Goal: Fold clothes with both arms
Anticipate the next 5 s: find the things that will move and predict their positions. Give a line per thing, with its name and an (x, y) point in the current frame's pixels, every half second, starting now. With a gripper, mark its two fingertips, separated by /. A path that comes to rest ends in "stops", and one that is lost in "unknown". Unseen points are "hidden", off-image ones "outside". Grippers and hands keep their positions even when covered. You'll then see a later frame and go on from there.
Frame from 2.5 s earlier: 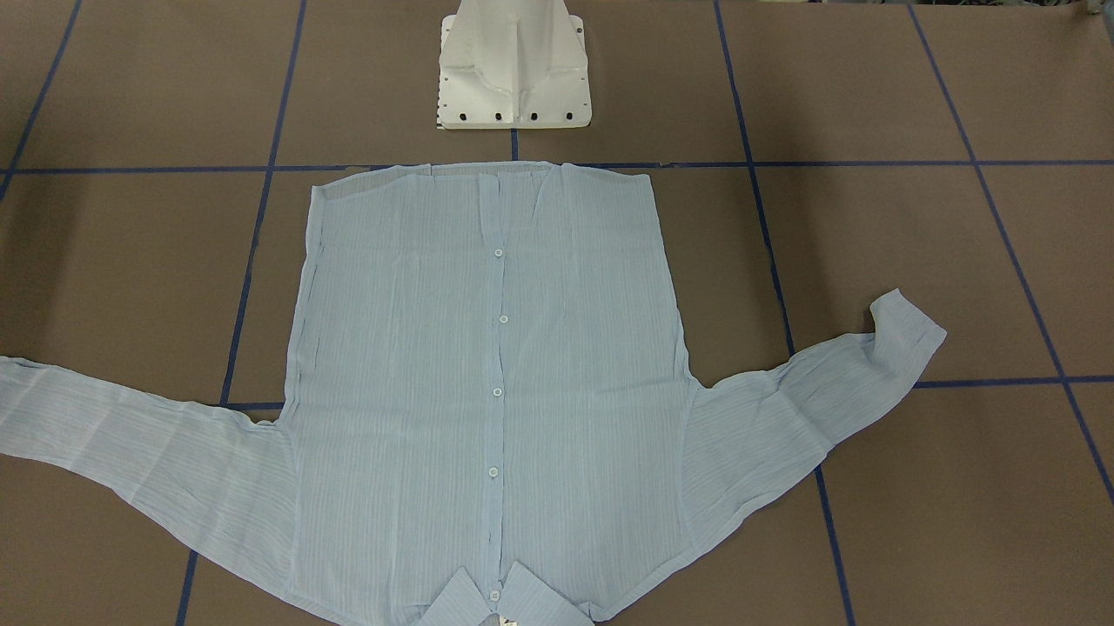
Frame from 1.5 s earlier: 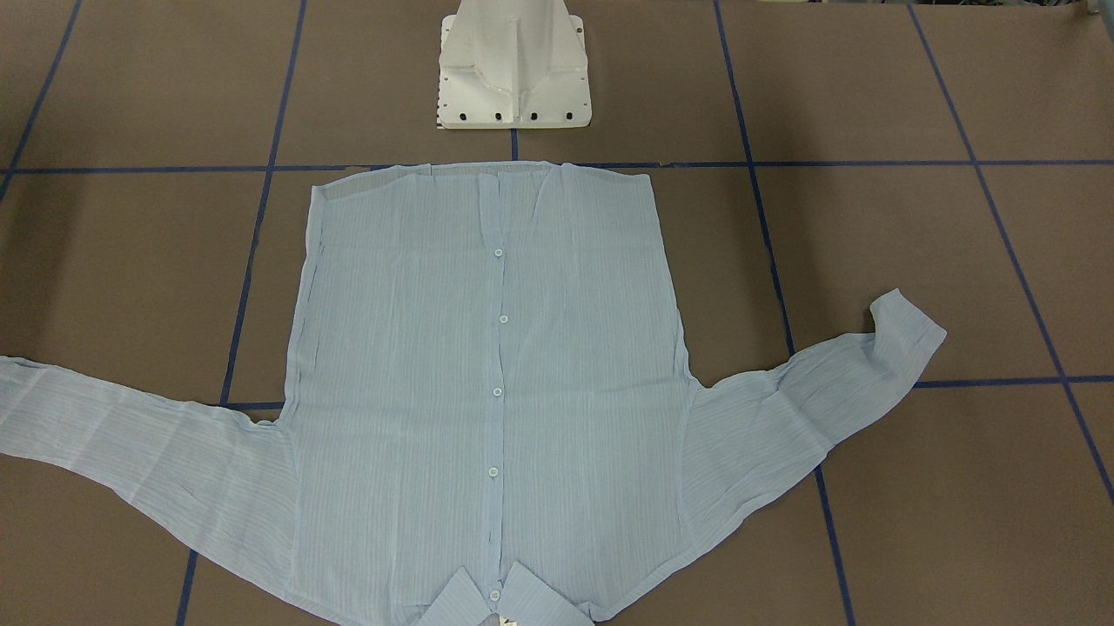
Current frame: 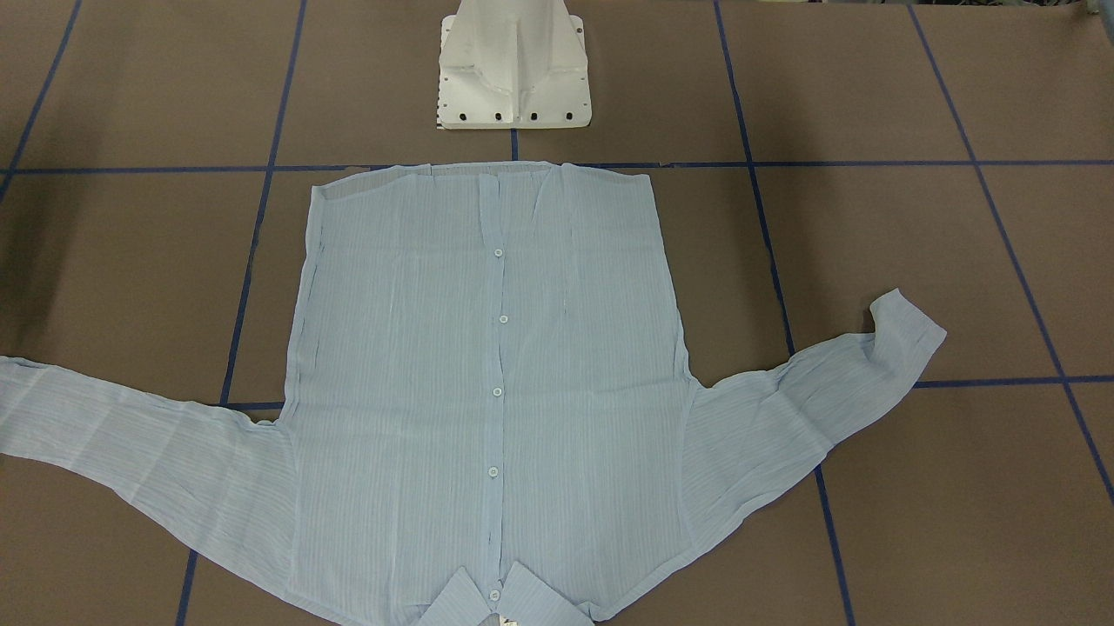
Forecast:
light blue button-up shirt: (487, 407) (487, 407) (487, 407) (487, 407) (487, 407) (487, 407) (487, 407) (487, 407) (489, 407) (501, 407) (511, 406)
robot's right gripper: outside outside outside outside outside outside outside outside (9, 413)/(9, 413) (206, 415)/(206, 415) (403, 426)/(403, 426)

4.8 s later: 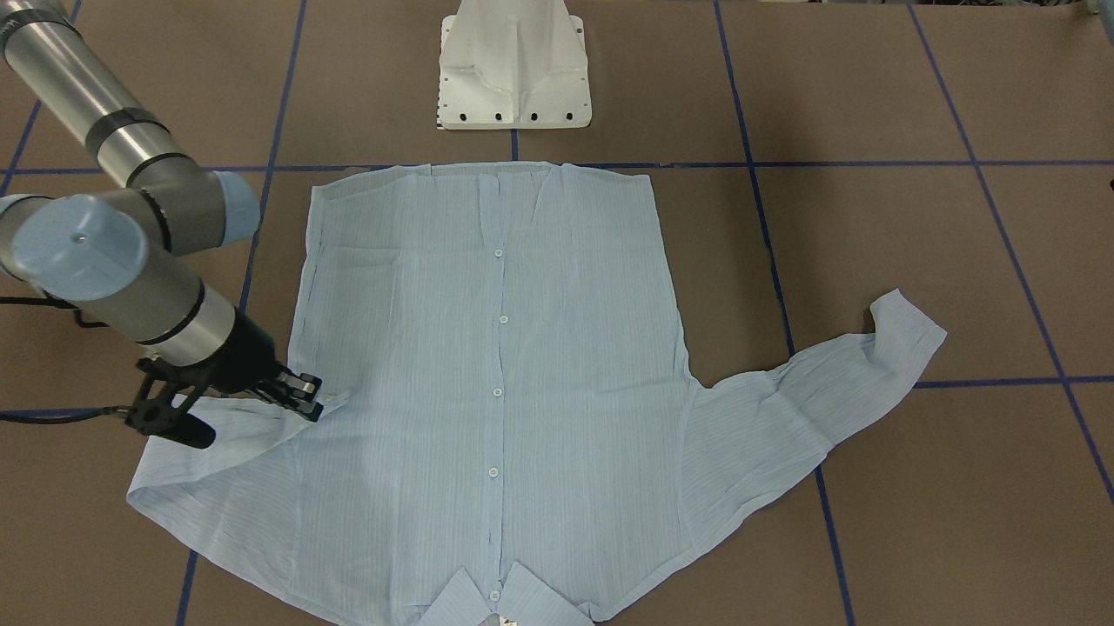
robot's left gripper: outside outside outside outside/(1112, 190) outside/(1098, 190) outside/(1087, 234) (1087, 295)/(1034, 285) (1022, 305)/(977, 300) (989, 321)/(947, 321) (976, 329)/(939, 330) (964, 333)/(927, 333)
robot's right gripper: (320, 415)/(320, 415) (495, 431)/(495, 431) (569, 412)/(569, 412) (597, 406)/(597, 406) (627, 397)/(617, 395) (683, 376)/(629, 362) (634, 365)/(575, 350) (498, 337)/(447, 326) (385, 327)/(336, 318) (372, 328)/(323, 319) (368, 329)/(319, 320)

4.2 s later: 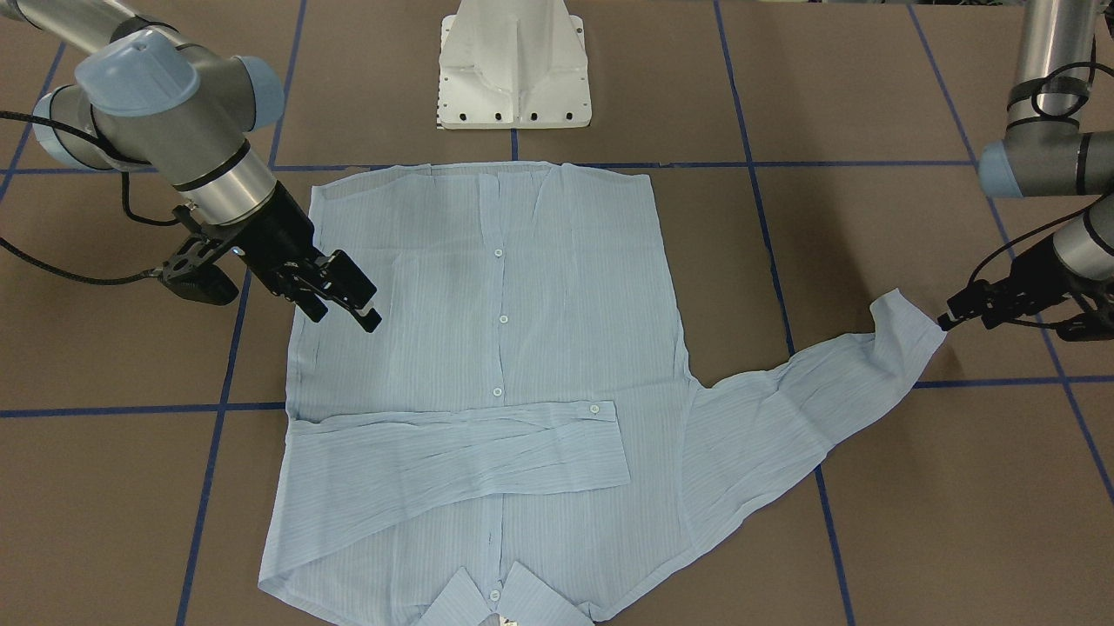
light blue button-up shirt: (526, 403) (526, 403) (526, 403) (526, 403) (526, 403) (526, 403) (525, 403) (521, 403) (513, 403) (498, 402) (493, 401)
robot's left gripper: (982, 325)/(942, 326) (969, 332)/(932, 332) (962, 333)/(924, 334) (960, 333)/(923, 333) (953, 332)/(919, 332) (946, 332)/(922, 333) (926, 334)/(926, 334) (879, 339)/(878, 339) (705, 349)/(705, 350) (515, 360)/(515, 360) (439, 370)/(438, 370)
robot's right gripper: (374, 328)/(325, 319) (371, 329)/(322, 320) (367, 329)/(319, 319) (367, 329)/(318, 319) (366, 330)/(318, 320) (366, 329)/(318, 319) (364, 330)/(315, 320) (325, 332)/(278, 320) (209, 334)/(157, 327) (165, 334)/(111, 327) (160, 337)/(106, 330)

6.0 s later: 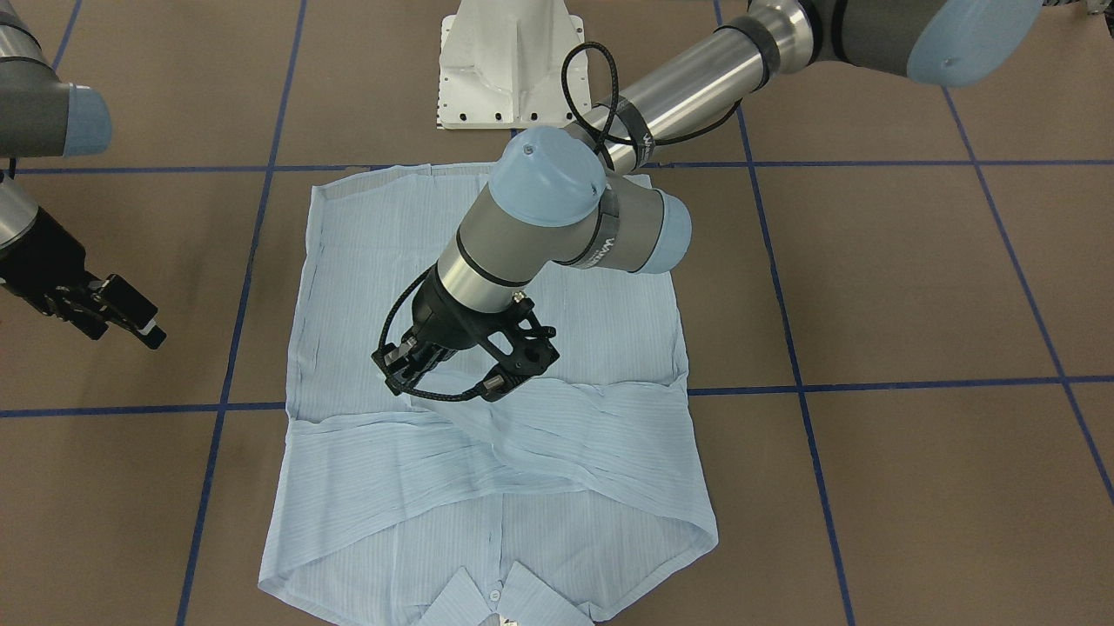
robot's left gripper: (400, 385)/(396, 387) (397, 344)/(336, 371) (458, 291)/(404, 306) (531, 262)/(483, 265) (535, 260)/(488, 263) (537, 263)/(490, 266) (544, 266)/(498, 269) (561, 192)/(520, 198) (608, 143)/(569, 153) (650, 153)/(612, 164) (654, 163)/(621, 174)
robot's right gripper: (160, 343)/(106, 335) (193, 328)/(140, 320) (307, 253)/(261, 244) (334, 201)/(292, 189) (334, 199)/(297, 187) (334, 200)/(301, 190) (319, 197)/(319, 197) (321, 184)/(320, 184) stops

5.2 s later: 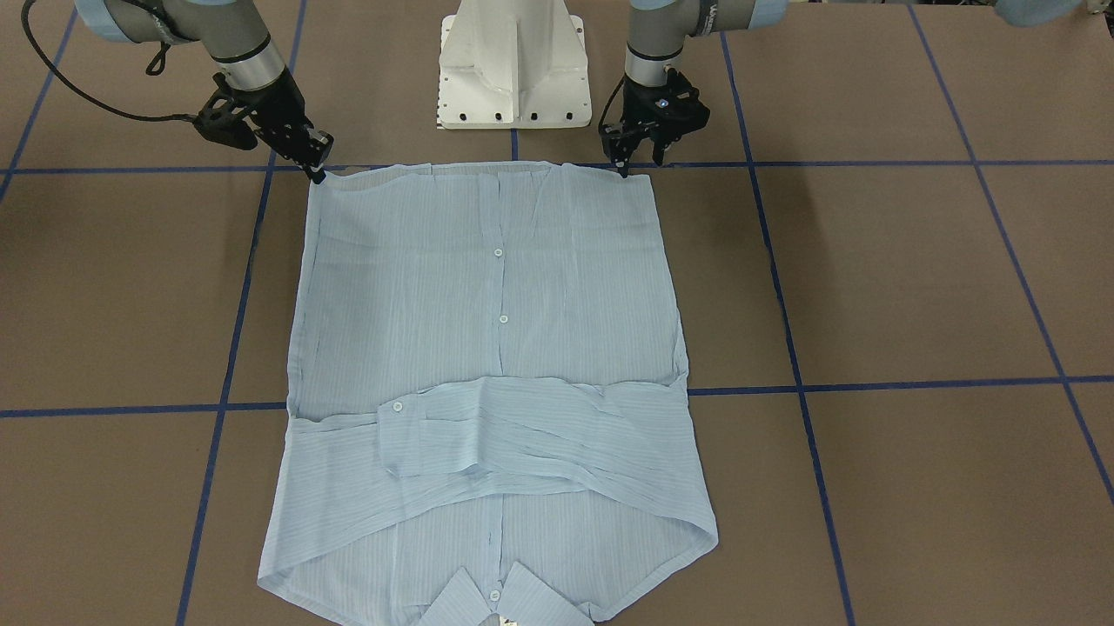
light blue button-up shirt: (489, 400) (489, 400) (489, 400) (491, 383) (492, 362) (492, 364) (491, 368) (490, 383) (489, 409) (489, 418) (489, 426)
robot's left gripper: (655, 166)/(622, 177) (651, 172)/(628, 181) (641, 187)/(641, 187) (637, 170)/(637, 170) (641, 118)/(641, 118) (635, 106)/(635, 106) (665, 166)/(665, 166) (696, 211)/(696, 211) (698, 297)/(698, 297) (713, 370)/(712, 370) (708, 421)/(708, 421)
robot's right gripper: (321, 182)/(321, 182) (321, 182)/(321, 182) (321, 182)/(321, 182) (329, 171)/(329, 171) (355, 112)/(355, 112) (336, 101)/(336, 101) (295, 137)/(294, 137) (276, 172)/(276, 172) (306, 269)/(306, 268) (277, 340)/(277, 340) (257, 410)/(257, 410)

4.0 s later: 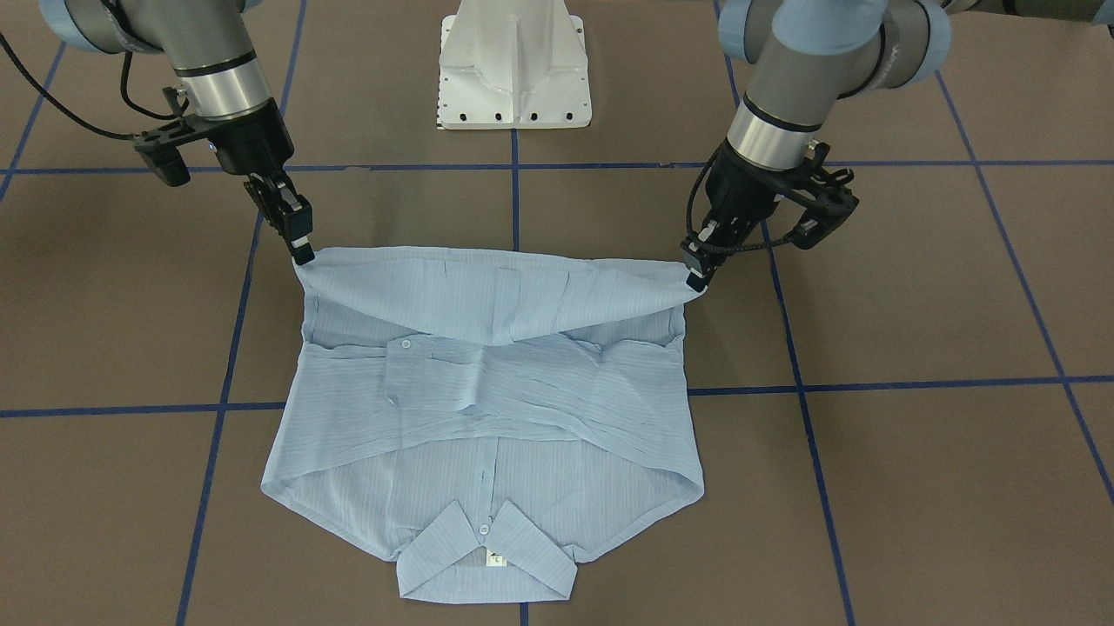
light blue button-up shirt: (489, 409) (489, 417) (489, 425) (489, 432) (489, 435) (489, 435) (489, 435) (489, 435) (489, 435) (489, 435) (484, 425)
robot's left gripper: (696, 289)/(696, 289) (713, 364)/(713, 364) (709, 416)/(709, 416) (703, 455)/(703, 455) (705, 480)/(705, 480) (706, 481)/(704, 483) (718, 480)/(710, 487) (726, 475)/(718, 482) stops
robot's right gripper: (306, 263)/(306, 263) (280, 332)/(280, 332) (257, 405)/(257, 405) (254, 444)/(254, 444) (261, 466)/(261, 466) (269, 481)/(262, 475) (285, 487)/(247, 448) (290, 391)/(256, 358) (317, 334)/(285, 304) (326, 326)/(296, 299) (323, 319)/(310, 307)

